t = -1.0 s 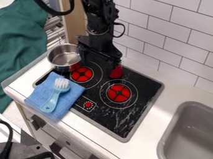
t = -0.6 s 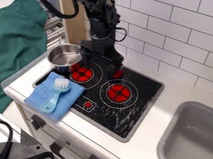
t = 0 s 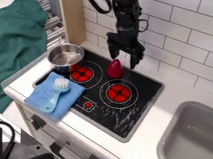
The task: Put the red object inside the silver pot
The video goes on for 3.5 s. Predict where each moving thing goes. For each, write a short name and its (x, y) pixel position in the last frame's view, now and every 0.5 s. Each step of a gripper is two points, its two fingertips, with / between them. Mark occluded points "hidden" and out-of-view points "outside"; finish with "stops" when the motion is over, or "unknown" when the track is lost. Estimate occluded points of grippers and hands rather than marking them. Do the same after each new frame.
dark red cone-shaped toy: (115, 69) (114, 71) (113, 73) (111, 64) (95, 52) (68, 48) (67, 56) (67, 56)
black robot gripper: (113, 59)/(132, 69) (106, 67)/(125, 76) (103, 70)/(122, 80) (104, 63)/(118, 70) (89, 52)/(103, 58) (62, 47)/(77, 53) (60, 49)/(78, 57) (60, 42)/(79, 49)

